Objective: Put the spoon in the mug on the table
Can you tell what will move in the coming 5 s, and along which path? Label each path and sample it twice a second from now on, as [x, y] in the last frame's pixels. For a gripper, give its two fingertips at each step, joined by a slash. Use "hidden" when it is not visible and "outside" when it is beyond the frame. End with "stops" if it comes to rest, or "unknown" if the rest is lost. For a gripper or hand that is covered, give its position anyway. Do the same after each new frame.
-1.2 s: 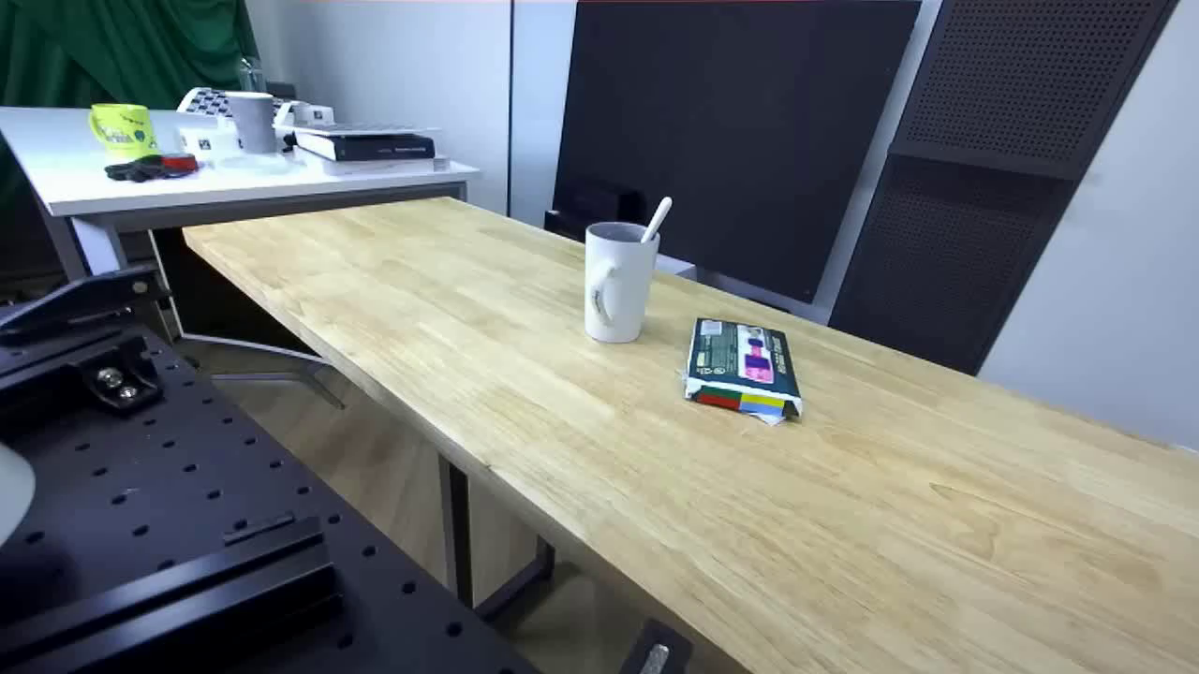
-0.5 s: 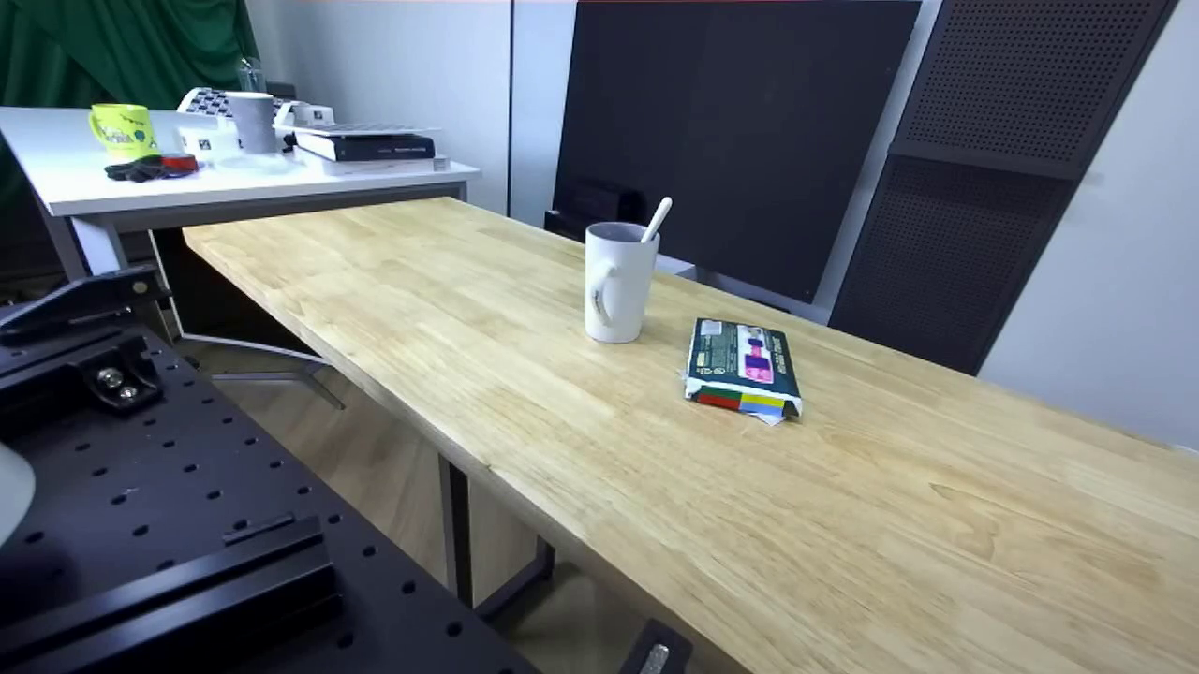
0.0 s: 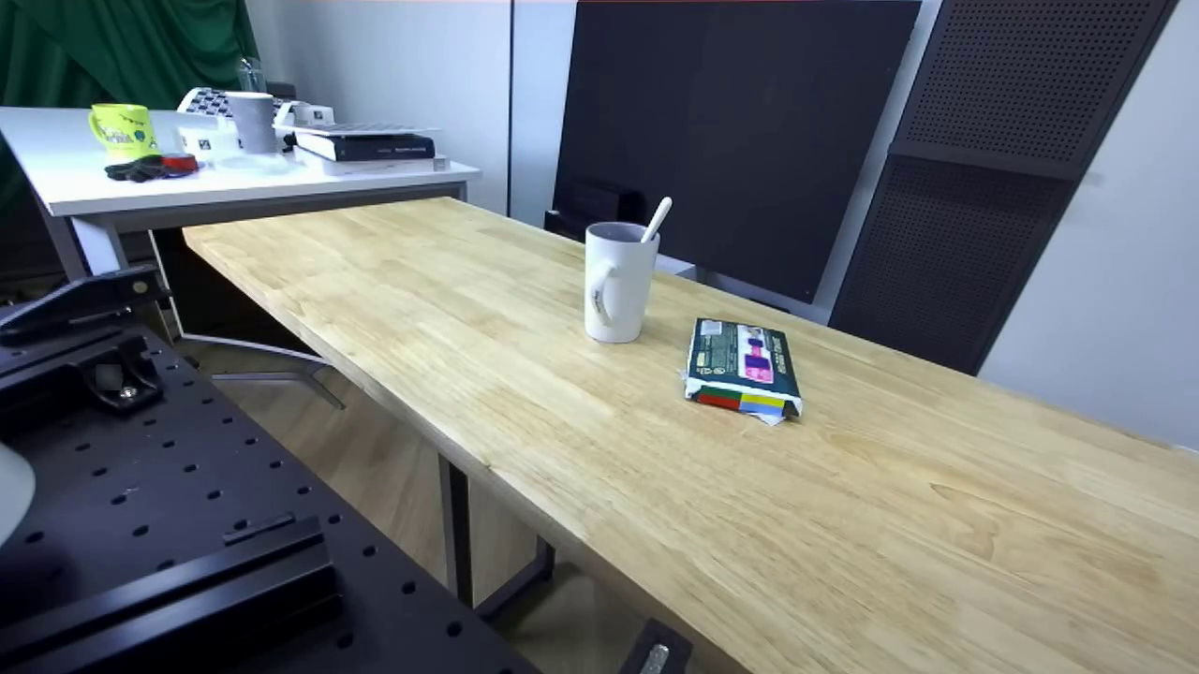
black two-finger gripper: outside outside [697, 48]/[813, 51] [747, 71]/[851, 74] [739, 101]/[829, 109] [716, 132]/[797, 147] [694, 155]/[771, 173] [682, 165]/[758, 183] [676, 172]/[753, 189] [673, 178]/[750, 195] [656, 206]/[729, 230]

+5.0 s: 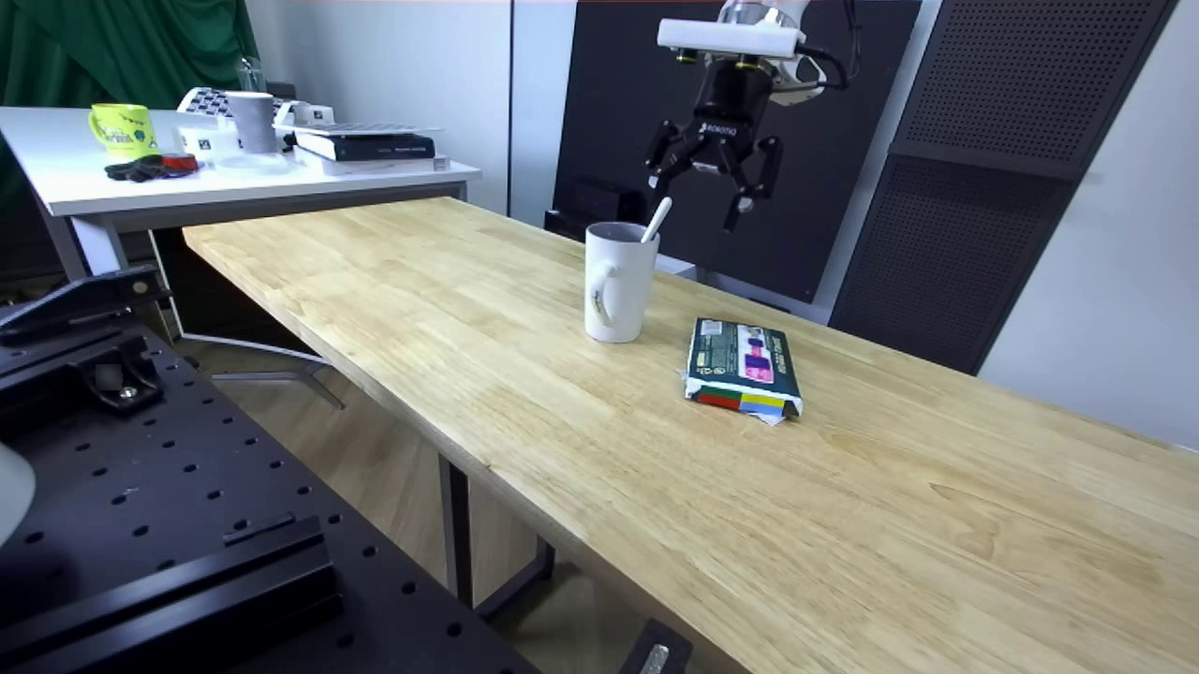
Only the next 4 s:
white-handled spoon: [635, 260] [635, 260] [634, 260] [628, 230] [606, 210] [573, 219] [540, 227] [527, 263] [516, 302]
black two-finger gripper: [656, 206]/[729, 230] [646, 211]/[705, 231] [645, 213]/[677, 226] [640, 180]/[652, 186] [616, 161]/[627, 166] [586, 170]/[598, 176] [557, 180]/[570, 186] [537, 184]/[570, 195] [520, 187]/[574, 204]

